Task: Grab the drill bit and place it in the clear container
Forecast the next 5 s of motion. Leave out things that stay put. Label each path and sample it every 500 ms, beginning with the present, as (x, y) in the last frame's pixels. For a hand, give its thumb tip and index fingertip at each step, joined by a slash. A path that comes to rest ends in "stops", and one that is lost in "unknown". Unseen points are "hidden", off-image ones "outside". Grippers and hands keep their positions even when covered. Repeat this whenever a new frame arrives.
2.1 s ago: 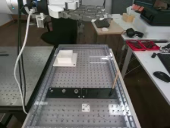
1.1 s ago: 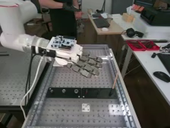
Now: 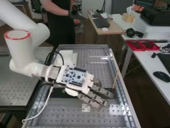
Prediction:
five-fingered robot hand: (93, 88)/(100, 85) (98, 90)/(104, 87) (99, 91)/(105, 88) (99, 92)/(105, 90) (100, 92)/(106, 91) (100, 92)/(105, 91) (100, 92)/(105, 91) (100, 92)/(106, 90) (100, 92)/(105, 90) (99, 92)/(104, 91) (99, 92)/(103, 91)
human hand, in black glove on the left: (80, 17)/(85, 18) (81, 19)/(85, 20) (81, 21)/(85, 22) (81, 22)/(86, 23) (82, 23)/(86, 23) stops

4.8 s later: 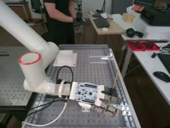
five-fingered robot hand: (99, 92)/(104, 91) (99, 92)/(103, 91) (99, 92)/(103, 91) (101, 89)/(104, 88) (103, 79)/(107, 77) (106, 57)/(109, 54) (102, 35)/(105, 32) (102, 38)/(105, 36) (102, 50)/(105, 48) (102, 55)/(107, 52) (101, 52)/(111, 45)
human hand, in black glove on the left: (82, 24)/(86, 24) (82, 24)/(86, 24) (83, 24)/(86, 24) (82, 21)/(86, 21) (83, 15)/(87, 14) (84, 6)/(88, 6) (84, 5)/(87, 3) (85, 8)/(88, 7) (85, 12)/(89, 12) (85, 13)/(90, 13) (85, 10)/(90, 10)
human hand, bare on the right: outside outside outside (80, 23)/(78, 26) (80, 21)/(78, 25) (81, 19)/(79, 23) (82, 16)/(80, 20) (83, 16)/(81, 20) (84, 16)/(81, 19) (83, 16)/(81, 20) (87, 20)/(89, 22)

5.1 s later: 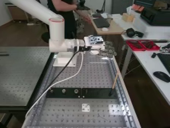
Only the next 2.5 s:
five-fingered robot hand: (100, 51)/(112, 44) (97, 41)/(110, 32) (90, 42)/(106, 33) (90, 37)/(107, 27) (87, 32)/(105, 21) (84, 30)/(104, 18)
human hand, in black glove on the left: (85, 9)/(90, 9) (80, 4)/(86, 4) (79, 1)/(84, 1) outside outside outside
human hand, bare on the right: (88, 22)/(92, 22) (95, 23)/(102, 22) (96, 24)/(102, 22) (95, 23)/(102, 21) outside outside

